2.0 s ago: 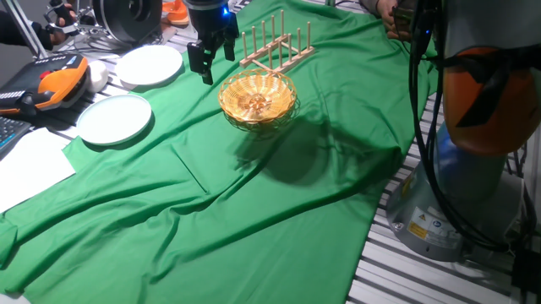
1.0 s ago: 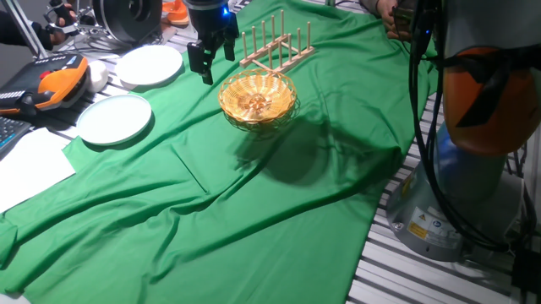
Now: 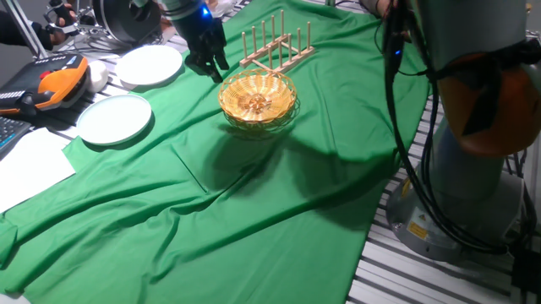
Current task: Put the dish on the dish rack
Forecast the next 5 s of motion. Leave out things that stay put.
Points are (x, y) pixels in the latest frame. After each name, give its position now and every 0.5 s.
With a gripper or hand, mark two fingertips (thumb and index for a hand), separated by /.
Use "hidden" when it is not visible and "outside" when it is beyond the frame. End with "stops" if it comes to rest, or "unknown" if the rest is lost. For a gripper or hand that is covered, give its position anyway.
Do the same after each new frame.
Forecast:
robot gripper: (219, 82)/(226, 68) (221, 79)/(223, 65) (222, 77)/(221, 62) (222, 77)/(221, 62) (222, 77)/(221, 62) (222, 77)/(221, 62) (221, 76)/(221, 60) (221, 76)/(224, 59) (218, 78)/(224, 68) (224, 68)/(230, 56) (229, 59)/(237, 43)
human hand on the left: (62, 22)/(71, 8) (62, 22)/(71, 8) (62, 22)/(71, 8) (62, 22)/(71, 8) (62, 22)/(71, 8) (61, 22)/(71, 8) (43, 12)/(52, 8) (34, 11)/(40, 12) (36, 4)/(45, 4) outside outside

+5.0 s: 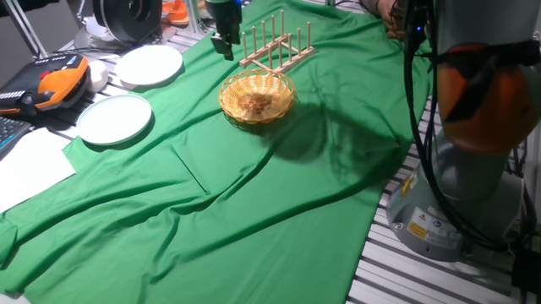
robot gripper: (229, 59)/(237, 43) (240, 60)/(245, 45) (248, 53)/(253, 39) (254, 46)/(261, 32) (254, 48)/(260, 35) (253, 52)/(258, 41) (252, 67)/(258, 55) (253, 77)/(258, 65) (254, 80)/(257, 71) (254, 83)/(256, 77) (253, 73)/(254, 68)

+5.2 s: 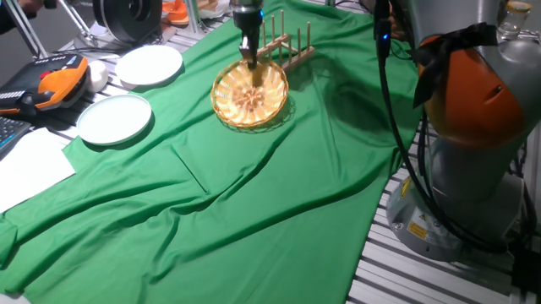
round wicker dish: (249, 94) (254, 76) (258, 59) (254, 54) (251, 54) (254, 46) (260, 24) (267, 5) (269, 1) (268, 1) (265, 2)
robot gripper: (252, 68)/(254, 64) (255, 49)/(256, 44) (258, 29)/(259, 25) (258, 22)/(258, 18) (258, 22)/(256, 18) (258, 21)/(255, 18) outside outside outside outside outside

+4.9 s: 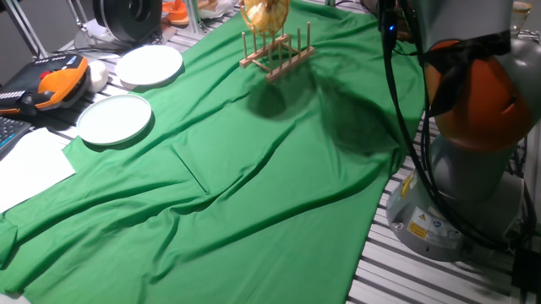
round wicker dish: (265, 2) (264, 3) (262, 7) (261, 11) (260, 14) (258, 17) (255, 20) (253, 24) (250, 27) (246, 43) (245, 46)

